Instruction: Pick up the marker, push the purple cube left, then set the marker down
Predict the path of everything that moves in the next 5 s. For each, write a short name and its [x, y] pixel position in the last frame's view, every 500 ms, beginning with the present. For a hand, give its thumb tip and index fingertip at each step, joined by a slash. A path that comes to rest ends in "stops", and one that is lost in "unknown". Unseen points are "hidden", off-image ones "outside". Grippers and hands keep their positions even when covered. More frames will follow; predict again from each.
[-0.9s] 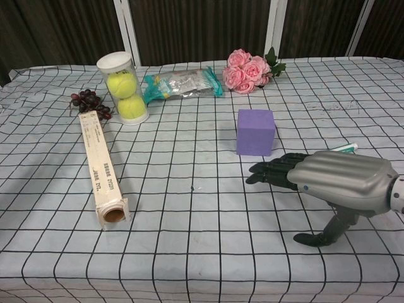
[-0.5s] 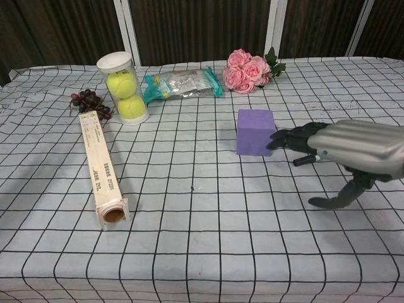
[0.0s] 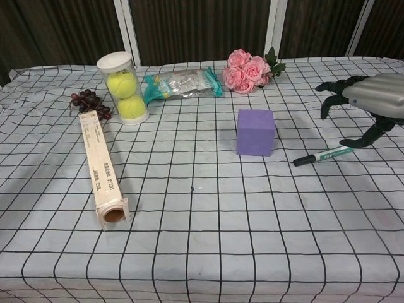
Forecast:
green and white marker with black cap: [325, 155] [325, 155] [325, 155] [326, 157] [327, 146] [312, 137] [286, 131] [243, 132] [236, 139] [304, 144] [311, 156]
purple cube: [256, 132] [256, 132] [256, 132] [256, 132] [256, 132] [252, 132] [233, 132] [191, 132] [165, 136] stops
silver and black robot hand: [341, 143]/[323, 118] [334, 155]/[326, 139] [329, 159]/[327, 148] [325, 162]/[328, 153] [329, 151]/[331, 143] [310, 142]/[313, 133] [281, 136]/[286, 127] [239, 137]/[244, 128] [233, 144]/[237, 135] [303, 148]/[302, 135] [321, 159]/[300, 129]

